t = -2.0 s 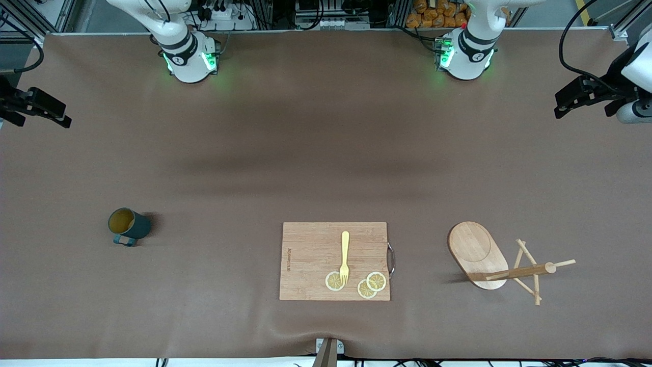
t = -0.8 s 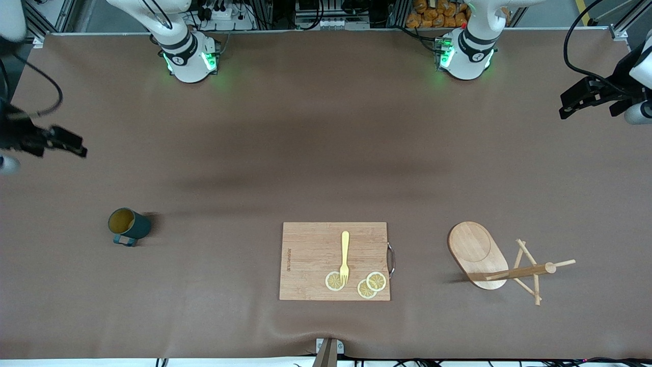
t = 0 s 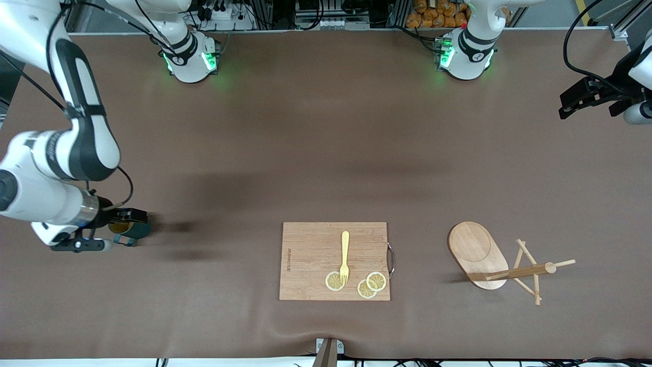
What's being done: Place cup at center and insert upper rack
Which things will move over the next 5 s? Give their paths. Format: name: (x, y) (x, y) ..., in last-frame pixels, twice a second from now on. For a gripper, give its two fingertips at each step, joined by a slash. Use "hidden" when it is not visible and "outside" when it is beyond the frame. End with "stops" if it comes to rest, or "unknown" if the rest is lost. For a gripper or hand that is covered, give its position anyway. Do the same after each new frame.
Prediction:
dark teal mug: (129, 225) (129, 225) (129, 225) (129, 225) (129, 227) (159, 230) hidden hidden hidden hidden (346, 167)
robot's left gripper: (562, 116)/(608, 113) (562, 116)/(609, 113) (564, 116)/(610, 113) (566, 117)/(612, 114) (567, 117)/(613, 114) (569, 116)/(615, 113) (569, 116)/(616, 112) (571, 116)/(618, 112) (575, 122)/(622, 118) (569, 122)/(615, 119) (557, 124)/(602, 122)
robot's right gripper: (113, 220)/(143, 220) (120, 213)/(148, 214) (126, 216)/(152, 216) (136, 216)/(145, 216) (138, 223)/(140, 223) (166, 227)/(168, 226) (237, 210)/(238, 210) (308, 179)/(309, 179) (344, 174)/(345, 174) (354, 172)/(355, 173) (349, 167)/(364, 175)

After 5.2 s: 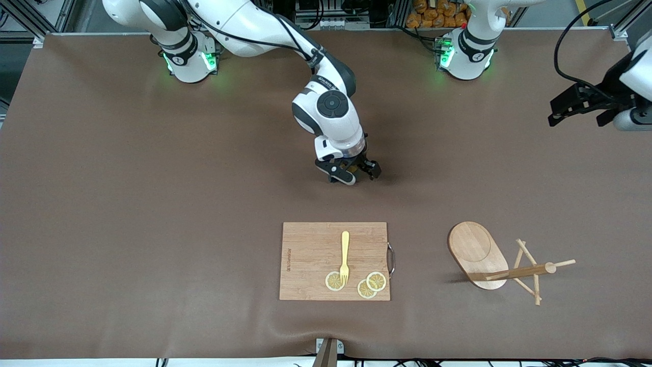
robot's left gripper: (551, 123)/(595, 123) (508, 128)/(552, 131) (472, 150)/(512, 143) (407, 174)/(440, 160) (361, 203)/(390, 189) (343, 209)/(370, 194) (328, 210)/(354, 195) (301, 205)/(329, 197) (280, 185)/(307, 180) (287, 180)/(305, 173) (296, 175)/(311, 167)
robot's right gripper: (350, 166)/(372, 177) (330, 174)/(356, 185) (268, 198)/(299, 204) (193, 214)/(226, 214) (151, 190)/(186, 186) (101, 165)/(141, 160) (55, 137)/(95, 140) (52, 131)/(91, 137) (57, 131)/(95, 137) (65, 131)/(103, 136) (63, 128)/(102, 133)

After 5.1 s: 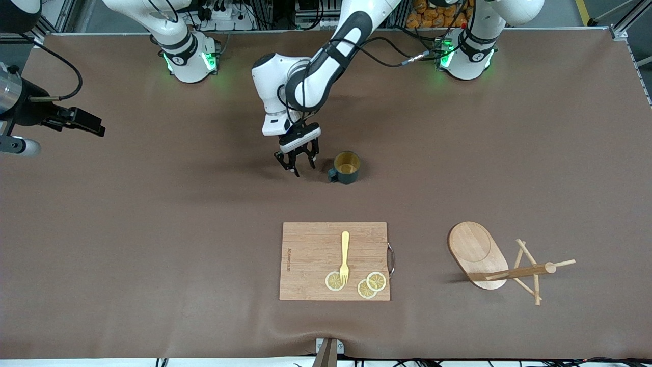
robot's left gripper: (298, 175)/(312, 167) (311, 173)/(325, 164) (316, 175)/(329, 166) (316, 174)/(329, 166) (318, 176)/(331, 168) (320, 177)/(333, 169) (319, 179)/(332, 171) (321, 182)/(334, 174) (325, 184)/(335, 177) (328, 187)/(338, 181) (332, 185)/(336, 183)
robot's right gripper: (63, 127)/(102, 132) (55, 126)/(93, 132) (53, 125)/(92, 131) (48, 122)/(87, 129) (37, 120)/(75, 130) (38, 120)/(76, 130) (39, 120)/(77, 130) (39, 120)/(77, 130) (40, 118)/(78, 128) (41, 117)/(79, 127) (31, 118)/(70, 128)

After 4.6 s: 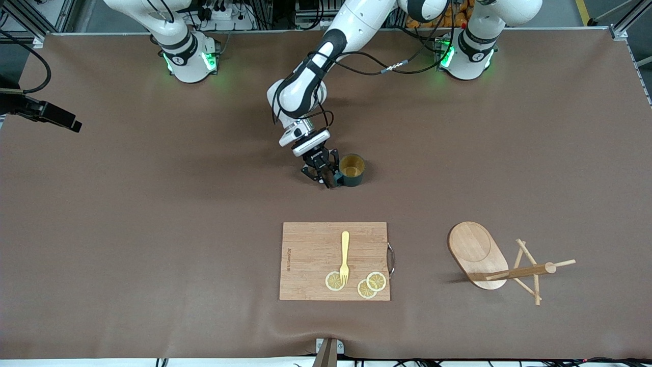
dark teal mug: (351, 170) (349, 171) (346, 172) (344, 174) (342, 174) (342, 174) (341, 174) (347, 175) (362, 175) (390, 186) (415, 196)
robot's left gripper: (329, 187)/(338, 181) (333, 185)/(335, 184) (332, 186)/(334, 185) (329, 187)/(331, 186) (327, 188)/(328, 187) (323, 185)/(325, 184) (321, 188)/(322, 187) (321, 191)/(323, 189) (331, 190)/(332, 188) (365, 206)/(365, 204) (401, 221)/(401, 218)

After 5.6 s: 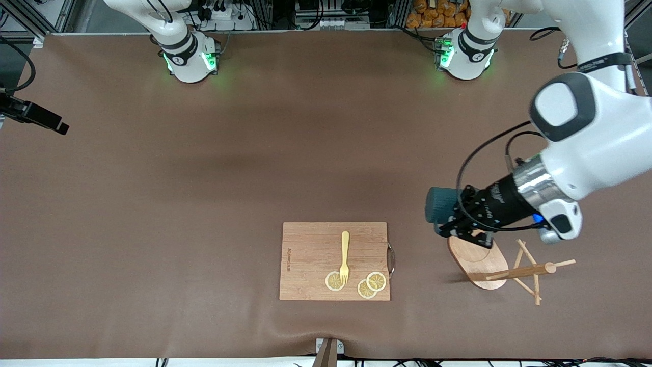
dark teal mug: (444, 207) (475, 202) (487, 199) (496, 203) (498, 209) (500, 215) (503, 222) (505, 228) (504, 230) stops
robot's left gripper: (442, 235)/(441, 232) (477, 230)/(477, 228) (490, 225)/(490, 223) (498, 230)/(497, 227) (502, 228)/(502, 226) (508, 237)/(507, 235) (508, 245)/(507, 243) (509, 248)/(509, 246) (510, 250)/(509, 248) (510, 250)/(509, 248) (514, 253)/(513, 251)

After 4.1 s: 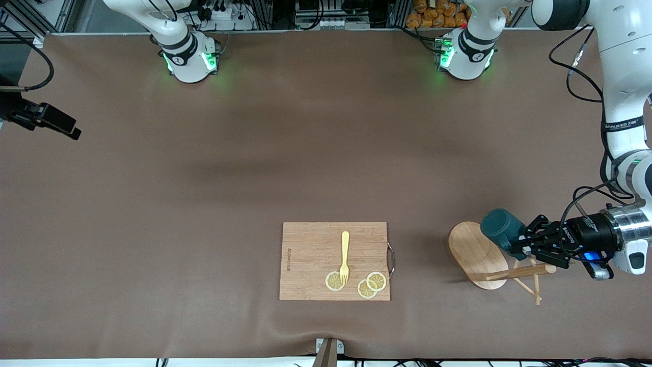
dark teal mug: (504, 230) (505, 232) (507, 234) (510, 238) (511, 239) (512, 241) (516, 242) stops
robot's left gripper: (510, 250)/(509, 248) (510, 250)/(509, 248) (516, 254)/(515, 252) (522, 259)/(520, 257) (522, 261)/(521, 259) (524, 262)/(523, 260) (528, 262)/(526, 260) (530, 264)/(527, 259) (538, 271)/(526, 253) (551, 272)/(538, 254) (567, 269)/(547, 244)
robot's right gripper: (36, 127)/(77, 135) (32, 128)/(72, 137) (33, 121)/(73, 130) (23, 109)/(63, 119) (19, 105)/(58, 113) (15, 114)/(54, 122) (17, 122)/(57, 131) (17, 120)/(58, 126) stops

